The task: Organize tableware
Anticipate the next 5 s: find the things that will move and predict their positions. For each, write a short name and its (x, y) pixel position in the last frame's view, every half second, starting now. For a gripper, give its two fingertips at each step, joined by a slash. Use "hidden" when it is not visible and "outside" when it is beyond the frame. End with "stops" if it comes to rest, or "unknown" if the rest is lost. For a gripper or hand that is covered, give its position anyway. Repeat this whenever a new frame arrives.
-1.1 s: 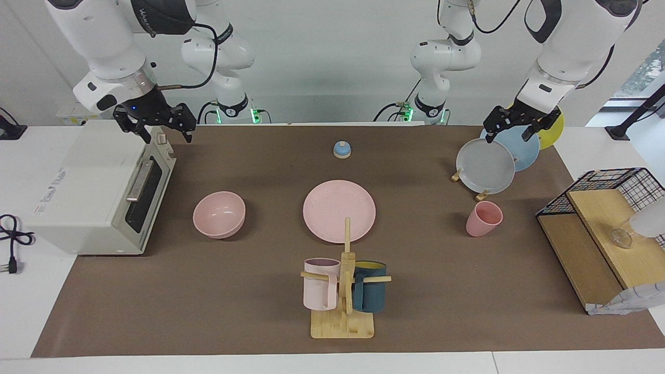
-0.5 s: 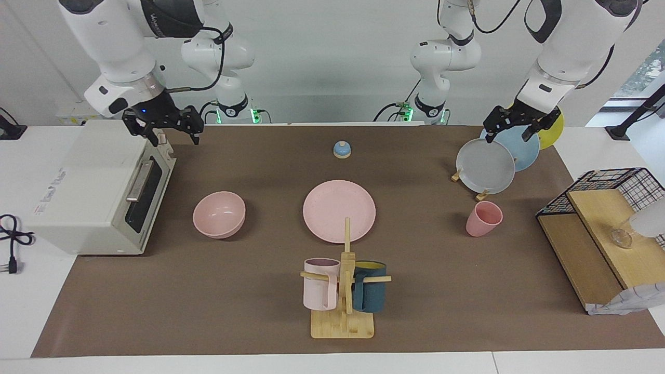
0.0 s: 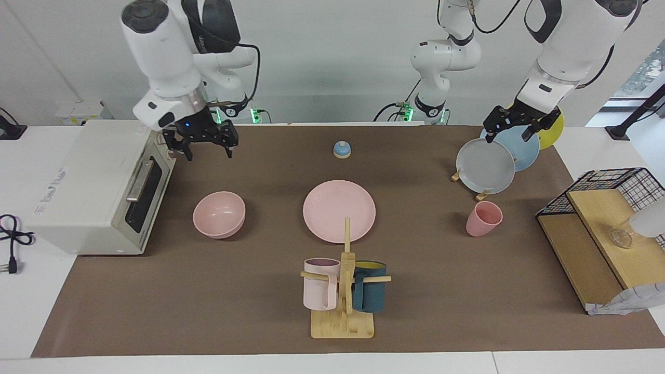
pink bowl: (219, 214) (219, 214) (219, 214) (249, 203) (306, 198) (336, 197) (340, 199) stops
pink handleless cup: (484, 218) (484, 218) (484, 218) (484, 218) (484, 218) (484, 218) (484, 219) (485, 220) (486, 220) (487, 208) (412, 181)
robot's left gripper: (490, 141)/(524, 139) (490, 141)/(524, 139) (490, 141)/(524, 139) (489, 140)/(523, 139) (488, 157)/(521, 155) (472, 213)/(501, 211) (468, 217)/(496, 214) (465, 220)/(490, 218) (473, 221)/(478, 220) (475, 208)/(477, 208) (397, 179)/(399, 179)
robot's right gripper: (222, 191)/(255, 188) (234, 209)/(263, 206) (243, 213)/(251, 212) (266, 204)/(267, 203) (339, 196)/(340, 196) (358, 199)/(360, 199) (361, 200)/(362, 200) (357, 202)/(364, 202) (310, 200)/(341, 202) (192, 165)/(230, 169) (159, 144)/(197, 145)

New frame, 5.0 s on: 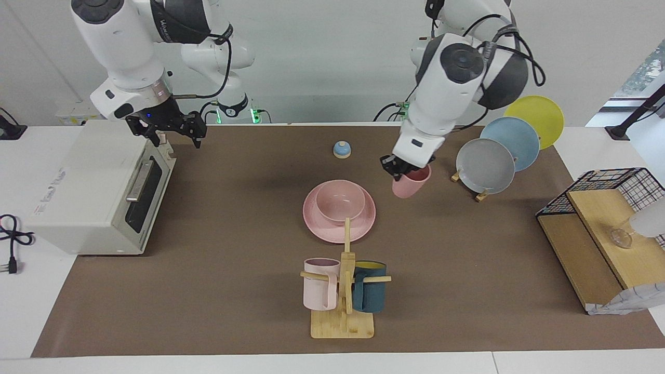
pink handleless cup: (412, 181) (374, 181) (346, 192) (344, 198) stops
robot's left gripper: (397, 179)/(399, 179) (342, 181)/(344, 180) (331, 194)/(333, 193) (332, 202)/(334, 202) (331, 205)/(333, 205) (324, 207)/(342, 201) (393, 184)/(423, 175) (487, 155)/(518, 152) (488, 144)/(520, 141) (489, 123)/(522, 121) (490, 128)/(523, 126)
robot's right gripper: (159, 144)/(197, 145) (146, 148)/(183, 150) (124, 141)/(160, 142) (129, 139)/(166, 139) (136, 141)/(173, 140) (135, 140)/(172, 140) stops

